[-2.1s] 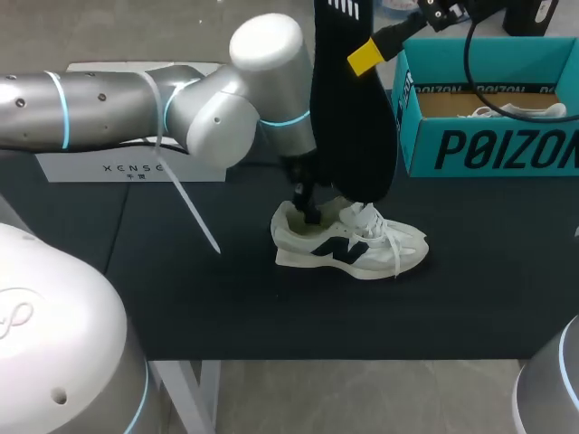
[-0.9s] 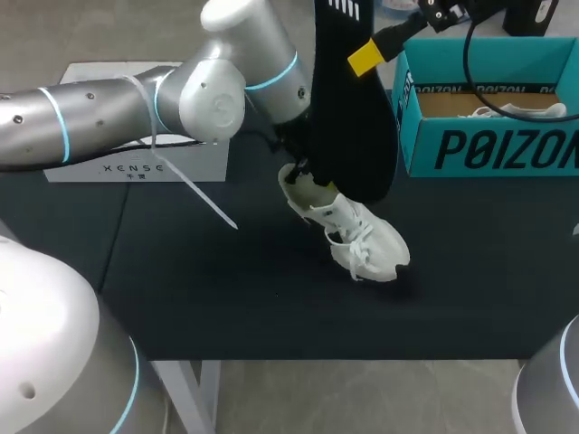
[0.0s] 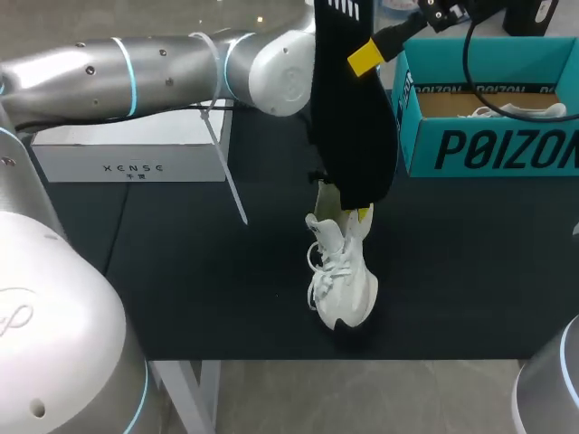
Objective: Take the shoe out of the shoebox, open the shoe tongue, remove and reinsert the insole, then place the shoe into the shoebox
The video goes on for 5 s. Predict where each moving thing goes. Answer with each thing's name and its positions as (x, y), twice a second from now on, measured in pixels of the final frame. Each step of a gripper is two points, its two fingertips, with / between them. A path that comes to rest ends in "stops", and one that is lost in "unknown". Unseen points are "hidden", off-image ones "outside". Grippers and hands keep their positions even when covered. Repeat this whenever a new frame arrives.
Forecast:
black and blue insole: (352, 90) (352, 90) (352, 90) (352, 90) (352, 90) (352, 90) (352, 90) (352, 90) (352, 90) (365, 94) (418, 114)
left gripper: (355, 222)/(362, 222) (361, 228)/(369, 228) (358, 210)/(394, 205) (335, 191)/(368, 169) (312, 172)/(342, 132) (318, 176)/(337, 118) (340, 175)/(348, 113) (346, 165)/(353, 108) (351, 154)/(358, 100) stops
right gripper: (352, 67)/(356, 72) (352, 67)/(356, 72) (352, 67)/(356, 72) (352, 67)/(356, 72) (352, 67)/(356, 72) (352, 67)/(356, 72) (352, 67)/(356, 72) (352, 67)/(356, 72) (352, 67)/(356, 72) (365, 72)/(369, 77) (417, 96)/(420, 101)

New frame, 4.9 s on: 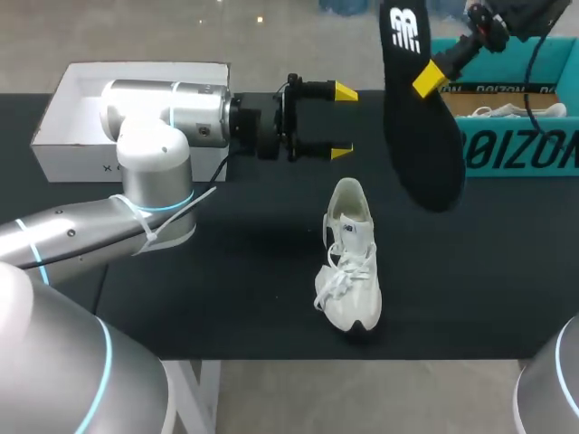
black and blue insole: (419, 109) (414, 134) (410, 159) (378, 138) (352, 134) (346, 132) (345, 130) (341, 145) stops
left gripper: (353, 150)/(358, 97) (349, 152)/(354, 101) (345, 155)/(350, 105) (343, 156)/(348, 106) (344, 158)/(350, 110) (344, 142)/(346, 126) (342, 137)/(344, 132) (338, 146)/(340, 142) (343, 150)/(345, 145) stops
right gripper: (417, 91)/(421, 96) (414, 117)/(418, 122) (412, 143)/(416, 147) (379, 121)/(383, 125) (354, 118)/(358, 122) (346, 115)/(351, 119) (347, 118)/(352, 122) (371, 98)/(394, 118) (381, 73)/(413, 75) (378, 70)/(417, 57) (366, 82)/(412, 56)

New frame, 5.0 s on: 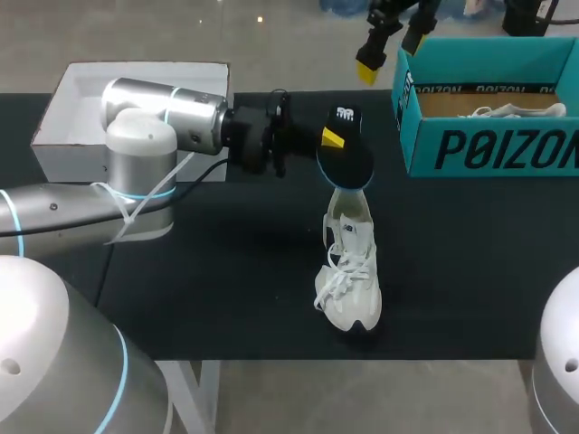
black and blue insole: (345, 147) (342, 143) (343, 136) (345, 128) (347, 125) (347, 125) (349, 128) stops
left gripper: (343, 148)/(345, 144) (340, 142)/(341, 137) (340, 136)/(342, 133) (342, 129)/(344, 131) (343, 123)/(345, 127) (344, 118)/(345, 121) (347, 114)/(348, 115) stops
right gripper: (366, 82)/(412, 56) (365, 82)/(410, 55) (365, 81)/(410, 54) (365, 81)/(410, 54) (365, 81)/(410, 54) (365, 81)/(410, 54) (365, 81)/(410, 54) (365, 81)/(410, 54) (365, 85)/(411, 58) (363, 95)/(412, 67) (361, 104)/(414, 76)

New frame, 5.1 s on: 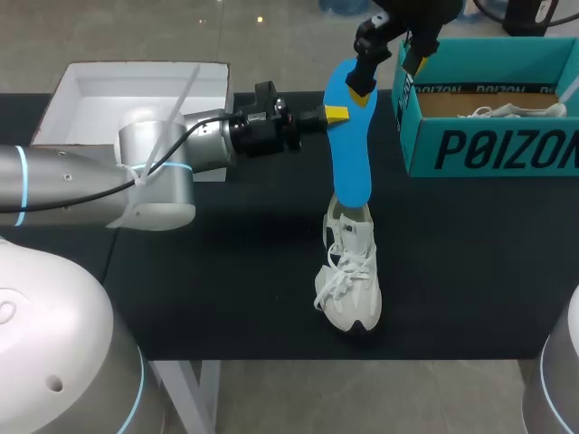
black and blue insole: (350, 129) (353, 127) (352, 133) (358, 140) (360, 141) (370, 134) (357, 148) (350, 157) (352, 162) (350, 171) (337, 182)
left gripper: (348, 111)/(349, 113) (352, 110)/(352, 111) (351, 121)/(352, 122) (358, 132)/(358, 135) (360, 134)/(360, 137) (368, 131)/(368, 135) (351, 145)/(353, 153) (344, 154)/(346, 164) (346, 159)/(348, 165) (345, 172)/(348, 165) (335, 179)/(336, 175)

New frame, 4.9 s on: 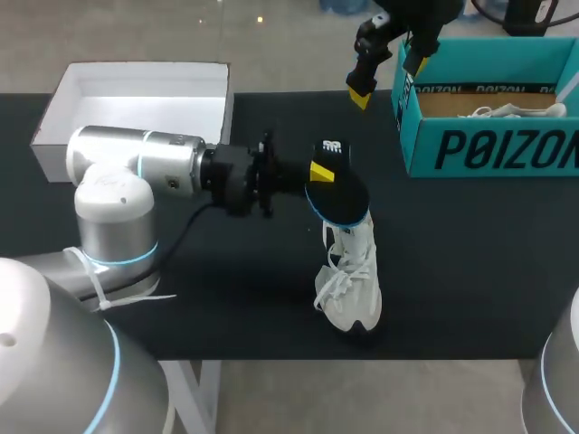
black and blue insole: (337, 184) (341, 172) (344, 166) (344, 165) (341, 173) (339, 171) (338, 166) (337, 161) stops
left gripper: (334, 182)/(335, 177) (338, 170)/(340, 165) (342, 164)/(343, 159) (341, 167)/(342, 163) (338, 177)/(339, 173) (336, 175)/(337, 172) (335, 170)/(336, 167) (333, 165)/(334, 162) stops
right gripper: (363, 108)/(415, 79) (363, 108)/(415, 79) (363, 108)/(415, 79) (363, 108)/(415, 79) (363, 108)/(415, 79) (373, 120)/(422, 97) (386, 134)/(430, 119) (399, 148)/(438, 142) (400, 153)/(419, 154) (387, 153)/(397, 155) (371, 150)/(382, 154)

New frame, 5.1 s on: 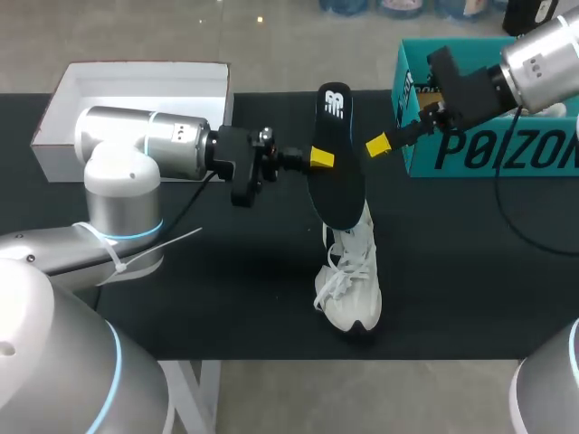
left gripper: (333, 164)/(334, 161) (333, 164)/(334, 161) (333, 164)/(334, 161) (333, 164)/(334, 162) (333, 165)/(334, 162) (330, 171)/(334, 157) (327, 177)/(334, 153) (325, 183)/(334, 148) (284, 200)/(299, 151) (276, 201)/(291, 150) (277, 200)/(292, 150)
right gripper: (368, 150)/(379, 155) (352, 154)/(362, 160) (349, 153)/(356, 158) (345, 151)/(350, 156) (342, 150)/(345, 154) stops

